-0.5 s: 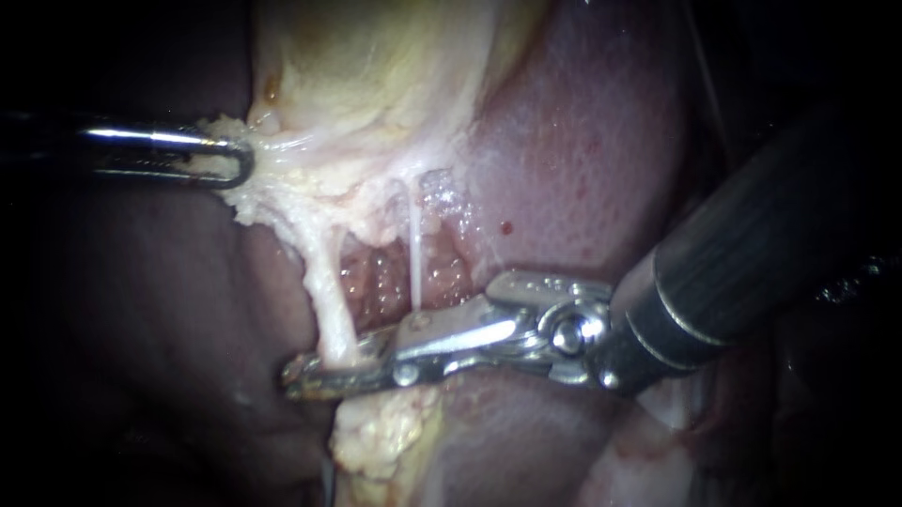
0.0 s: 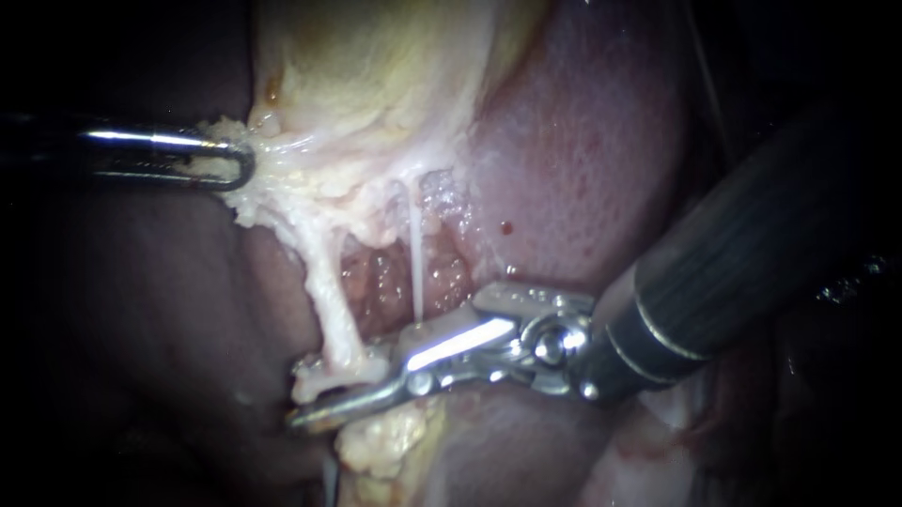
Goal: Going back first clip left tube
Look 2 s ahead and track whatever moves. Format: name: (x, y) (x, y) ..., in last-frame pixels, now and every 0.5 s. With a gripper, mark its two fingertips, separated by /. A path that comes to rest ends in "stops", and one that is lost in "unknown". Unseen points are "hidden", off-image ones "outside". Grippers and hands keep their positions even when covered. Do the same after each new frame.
white plastic clip: (340, 376) (341, 362) (350, 345) stops
right gripper: (296, 366)/(289, 421) (302, 343)/(292, 403) (339, 305)/(326, 375) (379, 298)/(368, 369) (472, 269)/(470, 349)

